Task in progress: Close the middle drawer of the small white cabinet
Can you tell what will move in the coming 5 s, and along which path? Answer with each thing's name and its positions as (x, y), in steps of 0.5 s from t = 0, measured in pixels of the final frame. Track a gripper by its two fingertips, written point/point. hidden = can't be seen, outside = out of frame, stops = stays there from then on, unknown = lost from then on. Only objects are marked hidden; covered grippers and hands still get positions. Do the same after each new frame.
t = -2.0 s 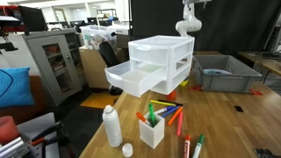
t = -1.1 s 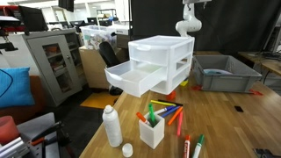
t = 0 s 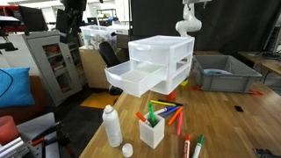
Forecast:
translucent white plastic drawer: (138, 75) (138, 75) (138, 75) (138, 75) (138, 75) (138, 75) (138, 75) (138, 75) (140, 75) (143, 73) (145, 72)
black robot gripper: (73, 41)/(77, 40) (66, 52)/(69, 52) (65, 72)/(68, 72) (79, 78)/(81, 78) (86, 85)/(88, 85) (91, 84)/(94, 84) (99, 83)/(102, 83) (107, 83)/(110, 83) (112, 78)/(115, 78) (116, 73)/(119, 73) (119, 68)/(122, 68)

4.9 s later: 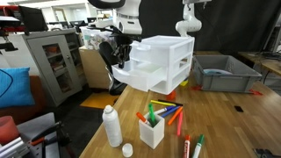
translucent white plastic drawer: (145, 72) (145, 72) (145, 72) (145, 72) (150, 70) (156, 68) (158, 66) (160, 65) stops
black robot gripper: (120, 68)/(122, 68) (115, 71)/(117, 71) (110, 74)/(113, 74) (113, 78)/(115, 78) (121, 77)/(123, 77) (129, 75)/(131, 75) (131, 74)/(134, 74) (132, 72)/(135, 72) (130, 72)/(133, 72) (121, 75)/(123, 75) (122, 70)/(124, 70)

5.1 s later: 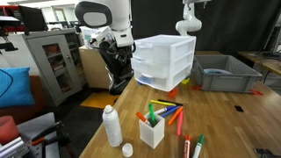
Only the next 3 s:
black robot gripper: (122, 69)/(125, 69) (124, 72)/(127, 72) (128, 72)/(131, 72) (133, 70)/(136, 70) (137, 68)/(140, 68) (128, 71)/(131, 71) (120, 73)/(123, 73)

